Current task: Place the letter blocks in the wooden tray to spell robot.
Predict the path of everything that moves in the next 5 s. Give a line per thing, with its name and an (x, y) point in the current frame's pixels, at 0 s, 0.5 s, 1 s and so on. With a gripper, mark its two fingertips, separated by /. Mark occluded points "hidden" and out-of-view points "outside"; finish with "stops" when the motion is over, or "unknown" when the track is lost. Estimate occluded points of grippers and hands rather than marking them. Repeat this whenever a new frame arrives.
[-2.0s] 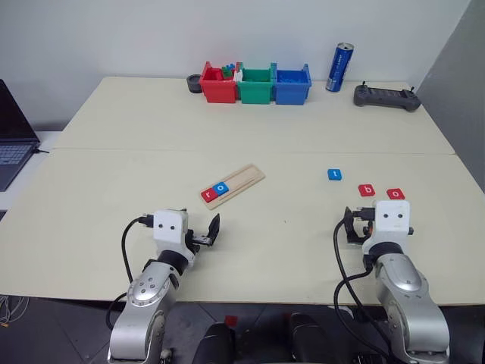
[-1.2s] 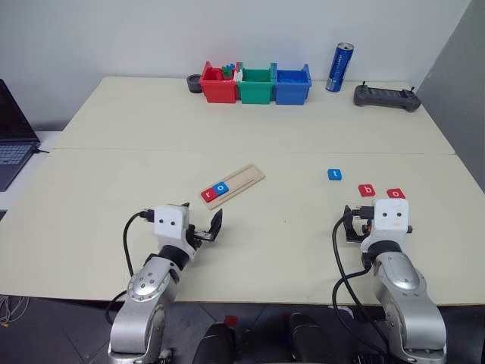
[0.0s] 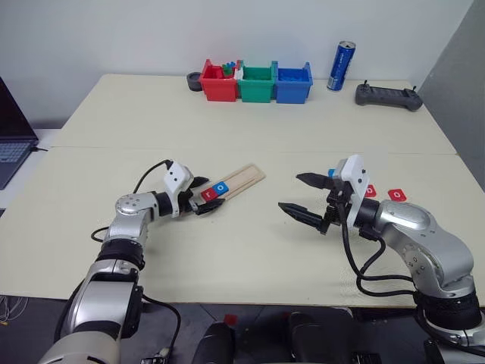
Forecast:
wooden tray: (232, 187) (232, 187) (233, 185) (268, 198) (279, 226) (284, 233) (291, 228) stops
red letter r block: (209, 195) (209, 195) (210, 193) (239, 202) (249, 224) (254, 228) (261, 225) stops
blue letter o block: (221, 188) (221, 188) (222, 187) (254, 198) (264, 222) (268, 228) (276, 224) stops
left gripper: (210, 180)/(226, 199) (213, 182)/(228, 202) (214, 183)/(227, 200) (247, 190)/(255, 215) (259, 212)/(261, 240) (266, 218)/(266, 246) (272, 214)/(274, 242) (274, 212)/(275, 243) (273, 211)/(277, 243) (272, 209)/(279, 243) (272, 206)/(281, 241)
right gripper: (277, 203)/(296, 176) (274, 209)/(292, 180) (275, 207)/(293, 180) (296, 224)/(311, 195) (312, 245)/(323, 208) (313, 242)/(324, 206) (312, 239)/(323, 202) (310, 237)/(322, 201) (321, 224)/(339, 196) (339, 202)/(369, 187) (348, 190)/(382, 183)

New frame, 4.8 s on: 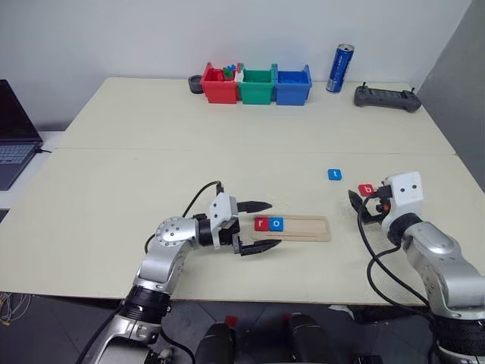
red letter b block: (367, 190) (366, 190) (366, 190) (365, 190) (366, 191) (359, 211) (352, 231) stops
right gripper: (349, 190)/(383, 181) (348, 191)/(382, 185) (347, 191)/(381, 188) (346, 191)/(380, 189) (354, 193)/(376, 192) (352, 213)/(367, 213) (342, 233)/(364, 231) (341, 227)/(372, 221) (347, 242)/(359, 217) (350, 248)/(353, 217) (351, 243)/(352, 222)

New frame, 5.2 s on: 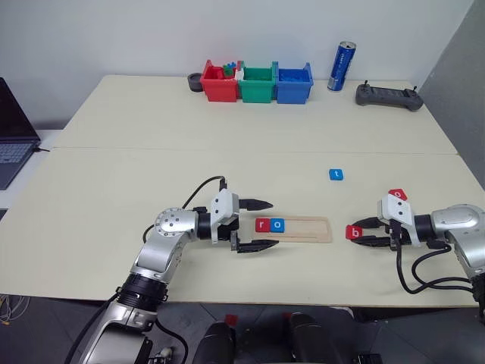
red letter b block: (354, 232) (326, 221) (302, 221) (294, 221) (294, 223) stops
left gripper: (274, 206)/(279, 241) (270, 207)/(276, 243) (267, 207)/(273, 243) (266, 207)/(272, 243) (266, 207)/(272, 243) (266, 207)/(272, 243) (267, 206)/(273, 241) (269, 203)/(275, 239) (272, 200)/(278, 237) (277, 197)/(283, 234) (280, 198)/(285, 234)
right gripper: (351, 240)/(352, 224) (323, 229)/(325, 212) (299, 229)/(300, 212) (292, 229)/(293, 213) (291, 232)/(292, 214) (290, 237)/(291, 209) (306, 232)/(310, 206) (332, 221)/(341, 203) (360, 213)/(382, 200) (388, 204)/(415, 195) (376, 195)/(407, 190)

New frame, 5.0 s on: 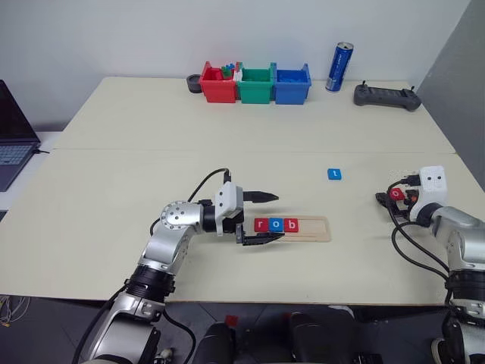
red letter o block: (396, 194) (396, 194) (393, 195) (360, 215) (352, 231) (353, 233) (353, 233) (353, 233) (351, 231) (331, 220) (317, 215)
right gripper: (376, 195)/(407, 190) (374, 193)/(405, 190) (384, 195)/(401, 193) (352, 216)/(368, 214) (343, 230)/(361, 230) (342, 198)/(376, 191) (347, 236)/(357, 209) (351, 249)/(352, 218) (351, 241)/(352, 222) (331, 228)/(333, 212) (318, 223)/(319, 207)

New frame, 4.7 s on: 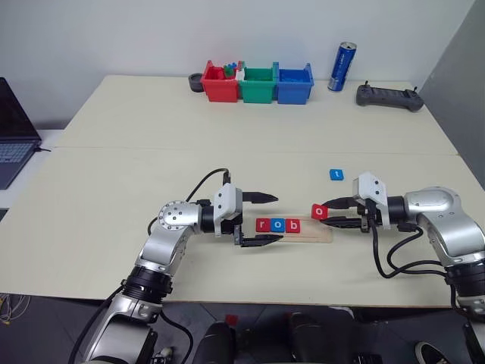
red letter o block: (319, 212) (315, 217) (311, 222) (311, 225) (310, 226) (310, 226) (308, 226) stops
left gripper: (279, 199)/(283, 236) (277, 198)/(282, 235) (275, 198)/(281, 234) (274, 198)/(280, 234) (274, 198)/(280, 234) (275, 197)/(281, 234) (275, 197)/(281, 234) (274, 198)/(280, 235) (273, 198)/(279, 235) (273, 192)/(280, 228) (270, 183)/(281, 217)
right gripper: (320, 221)/(321, 205) (316, 225)/(318, 209) (312, 230)/(314, 214) (311, 234)/(312, 216) (314, 234)/(315, 207) (320, 225)/(320, 211) (318, 223)/(319, 220) (312, 227)/(312, 225) (327, 213)/(330, 205) (324, 186)/(343, 174) (321, 176)/(347, 173)

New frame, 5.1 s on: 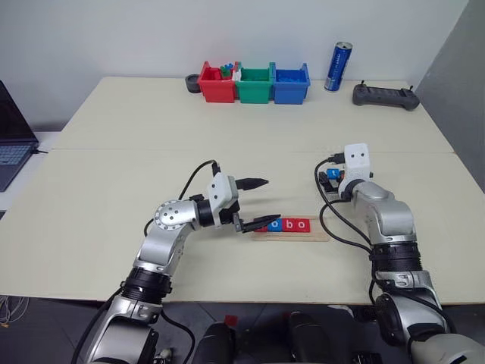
blue letter t block: (333, 174) (330, 173) (343, 183) (352, 225) (352, 226) (352, 227) (354, 228) (355, 229) (355, 230) (338, 223) (325, 222)
left gripper: (269, 181)/(281, 215) (268, 182)/(280, 216) (271, 183)/(283, 217) (278, 196)/(286, 233) stops
right gripper: (321, 175)/(347, 174) (322, 175)/(339, 174) (336, 185)/(351, 184) (344, 227)/(361, 227) (342, 210)/(369, 210) (340, 221)/(357, 202) (343, 241)/(346, 209) (348, 245)/(347, 216) (350, 240)/(350, 220) (333, 231)/(334, 215) (320, 230)/(321, 214)

